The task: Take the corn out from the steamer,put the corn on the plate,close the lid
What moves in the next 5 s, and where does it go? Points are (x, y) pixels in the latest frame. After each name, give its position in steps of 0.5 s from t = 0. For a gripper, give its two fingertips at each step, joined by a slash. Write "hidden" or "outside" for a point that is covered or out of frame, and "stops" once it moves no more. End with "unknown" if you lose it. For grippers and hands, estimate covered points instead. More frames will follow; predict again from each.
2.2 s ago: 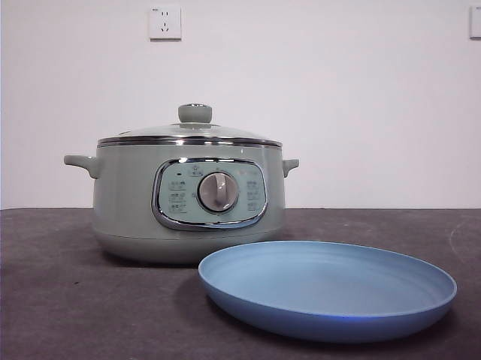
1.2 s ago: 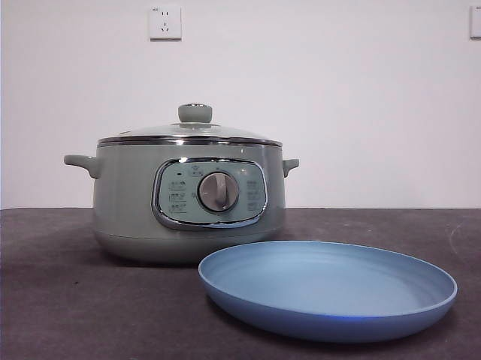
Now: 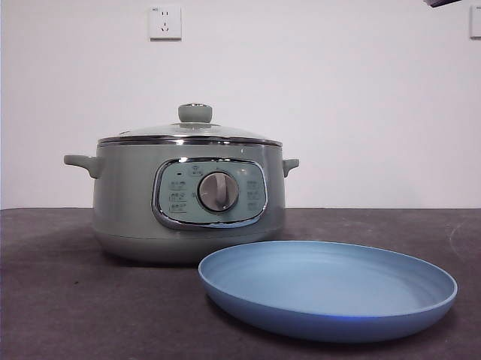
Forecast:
glass lid with green knob: (190, 130) (190, 130) (190, 130) (190, 130) (190, 130) (190, 130) (186, 119) (166, 65) hidden hidden hidden
left gripper: outside (113, 7)/(150, 0) (163, 63)/(208, 45) (178, 120)/(224, 108) (182, 123)/(220, 119) (183, 123)/(214, 122) (178, 107)/(211, 107) (154, 46)/(194, 45) outside outside outside
right gripper: (391, 0)/(428, 4) (391, 0)/(428, 4) (391, 0)/(429, 5) (391, 0)/(429, 5) (391, 0)/(429, 5) (391, 0)/(429, 5) (391, 0)/(429, 5) (389, 0)/(428, 4) (340, 0)/(387, 3) (257, 26)/(312, 42) (177, 70)/(239, 100)

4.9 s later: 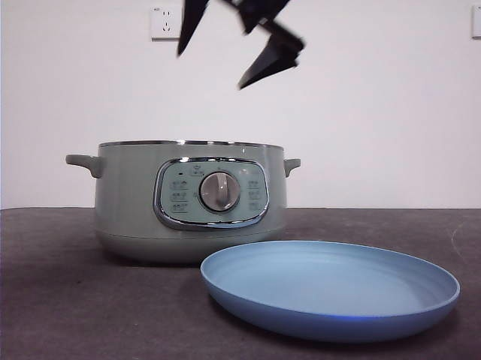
glass lid with green knob: hidden hidden hidden hidden hidden hidden hidden hidden (94, 6) (173, 73) (189, 112)
yellow corn cob: hidden hidden hidden hidden hidden (342, 68) (351, 217) (351, 272) stops
left gripper: outside outside outside outside outside outside outside outside outside (161, 55)/(195, 50) (179, 95)/(210, 92)
right gripper: (179, 56)/(240, 88) (164, 176)/(234, 184) (183, 208)/(206, 211) (183, 182)/(206, 184) outside (300, 70)/(334, 65) (303, 213)/(340, 209) (299, 260)/(342, 256) (301, 121)/(378, 160) (375, 22)/(450, 80) (366, 2)/(421, 15)

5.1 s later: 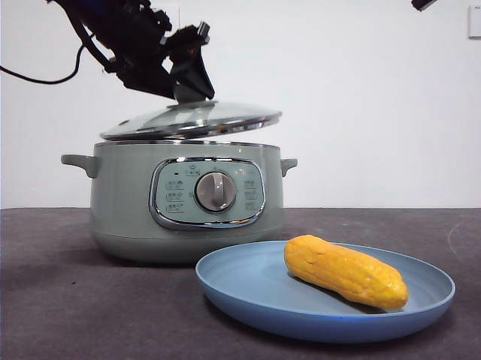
glass lid with green knob: (191, 116) (190, 125) (187, 129) stops
left gripper: (181, 100)/(212, 97) (183, 114)/(213, 111) (181, 119)/(212, 118) (180, 121)/(212, 120) (170, 88)/(209, 77) (158, 48)/(206, 25) outside outside outside outside outside
right gripper: (365, 0)/(417, 7) (365, 0)/(417, 7) (365, 0)/(417, 7) (365, 0)/(417, 7) (366, 0)/(418, 8) (368, 0)/(419, 8) (428, 14)/(434, 19) (449, 26)/(461, 32) (467, 47)/(479, 54) (476, 62)/(479, 68) (477, 64)/(479, 70)

